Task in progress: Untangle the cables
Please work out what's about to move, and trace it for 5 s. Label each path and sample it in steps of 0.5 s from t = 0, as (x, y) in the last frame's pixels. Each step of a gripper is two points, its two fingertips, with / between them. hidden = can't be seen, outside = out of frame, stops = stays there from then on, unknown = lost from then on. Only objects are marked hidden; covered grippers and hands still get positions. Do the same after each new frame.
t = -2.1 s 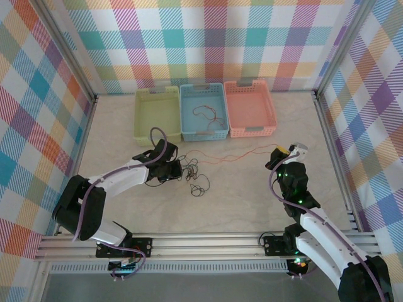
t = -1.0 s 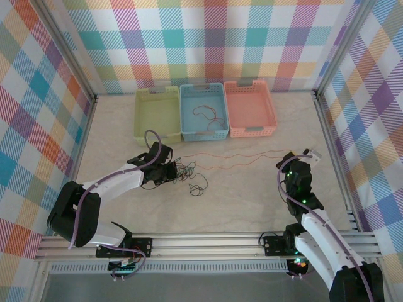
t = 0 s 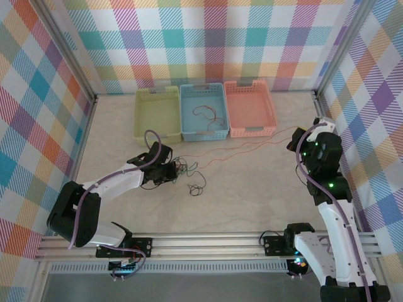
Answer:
orange cable: (242, 149) (266, 140) (292, 142) (278, 136) (264, 131) (252, 112) (241, 65) (218, 78) (203, 112) (204, 105) (201, 81)
robot's right gripper: (299, 128)/(300, 129) (302, 117)/(302, 118) (314, 113)/(314, 113) (298, 108)/(298, 109) (285, 103)/(285, 103) (275, 68)/(275, 68) (253, 21)/(253, 22) (216, 40)/(216, 40) (207, 99)/(208, 99) (207, 76)/(207, 76) (211, 56)/(211, 56)

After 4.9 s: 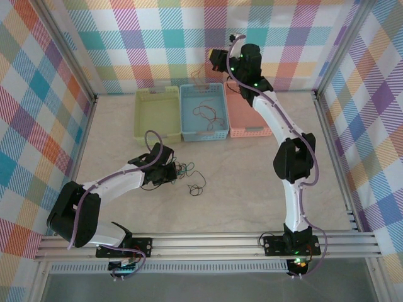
orange cable: (200, 79) (202, 93) (204, 106) (205, 116) stops
green cable: (183, 167) (184, 167) (185, 166) (188, 163) (193, 156) stops
robot's left gripper: (172, 175)/(172, 175) (172, 176)/(173, 176) (173, 175)/(174, 174) (183, 167)/(183, 167) (186, 165)/(187, 165) (186, 161)/(187, 161) (188, 161)/(188, 161) stops
robot's right gripper: (211, 52)/(211, 52) (205, 89)/(209, 90) (216, 97)/(222, 95) (208, 157)/(214, 148) (203, 170)/(208, 158) (198, 179)/(203, 164) (206, 164)/(214, 153) (206, 159)/(213, 149) (204, 152)/(211, 145) (200, 153)/(207, 144) (205, 152)/(205, 150)

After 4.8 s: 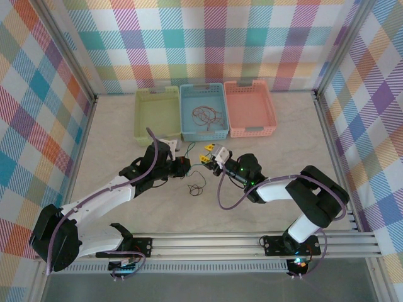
green cable: (194, 157) (193, 157) (202, 161) (215, 170) (210, 169) (207, 162) (209, 163) (210, 155) (210, 156) (208, 156) (206, 154)
robot's left gripper: (190, 163)/(191, 163) (185, 162)/(186, 162) (181, 158)/(181, 158) (168, 166)/(182, 164) (171, 165)/(185, 165) (184, 166)/(196, 169) (191, 172)/(201, 174) (195, 174)/(203, 176) (197, 175)/(203, 176) (200, 177)/(203, 177) (181, 170)/(181, 170)
robot's right gripper: (200, 155)/(205, 148) (218, 145)/(219, 144) (229, 146)/(230, 146) (225, 149)/(226, 148) (230, 145)/(231, 145) (230, 145)/(230, 145) (229, 147)/(229, 147) (232, 144)/(233, 144) (232, 144)/(232, 144) (231, 145)/(231, 145) (247, 139)/(248, 139)

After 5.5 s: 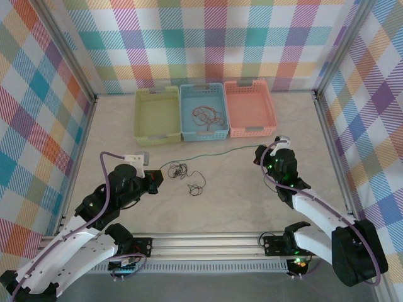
green cable: (208, 155) (210, 152) (222, 118) (219, 89) (239, 88) (255, 97) (258, 104) (254, 108) (249, 111) stops
robot's left gripper: (161, 171)/(162, 171) (166, 169)/(166, 169) (179, 123)/(179, 123) (190, 97)/(191, 97) (205, 89)/(205, 89) (229, 103)/(229, 103) (239, 115)/(240, 115) (234, 119)/(242, 118) (227, 105)/(237, 104) (192, 141)/(202, 141) (156, 170)/(167, 168)
robot's right gripper: (260, 145)/(261, 146) (257, 145)/(259, 146) (255, 143)/(267, 147) (246, 145)/(256, 146) (247, 144)/(257, 145) (247, 144)/(257, 145) (247, 144)/(257, 145) (247, 144)/(257, 145) (247, 143)/(258, 144) (246, 145)/(256, 146) (203, 155)/(211, 150)

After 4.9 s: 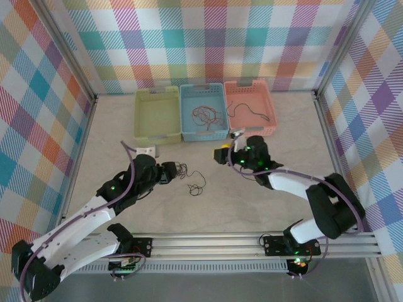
black cable: (187, 177) (187, 177) (187, 177) (188, 178) (194, 178) (202, 173) (205, 171) (208, 172) (208, 174) stops
robot's left gripper: (162, 166)/(173, 164) (147, 179)/(159, 177) (147, 181)/(159, 179) (148, 183)/(160, 181) (152, 181)/(165, 179) (175, 160)/(189, 164) (189, 156)/(201, 164) (200, 150)/(209, 159) (204, 154)/(211, 162) (205, 153)/(210, 158) (202, 147)/(208, 151)
robot's right gripper: (213, 150)/(222, 147) (192, 170)/(200, 163) (194, 176)/(200, 166) (194, 173)/(195, 171) (199, 164)/(199, 163) (208, 156)/(208, 156) (210, 155)/(210, 154) (210, 154)/(210, 154) (209, 156)/(209, 156) stops

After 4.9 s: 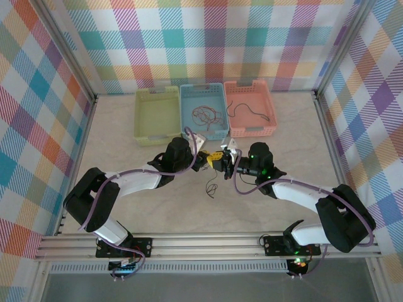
robot's left gripper: (202, 148)/(208, 153) (197, 142)/(203, 145) (190, 133)/(196, 135) (154, 128)/(160, 127) (135, 141)/(143, 138) (169, 148)/(180, 149) (191, 159)/(202, 170) (195, 154)/(204, 166) (202, 152)/(208, 161) (205, 152)/(205, 153) (205, 151)/(205, 151)
robot's right gripper: (208, 159)/(208, 158) (205, 163)/(206, 162) (205, 166)/(205, 165) (204, 167)/(204, 167) (214, 158)/(215, 158) (213, 159)/(214, 159) (210, 162)/(211, 161) (209, 164)/(209, 163) (209, 164)/(209, 163) (208, 164)/(209, 163) (207, 167)/(211, 158)

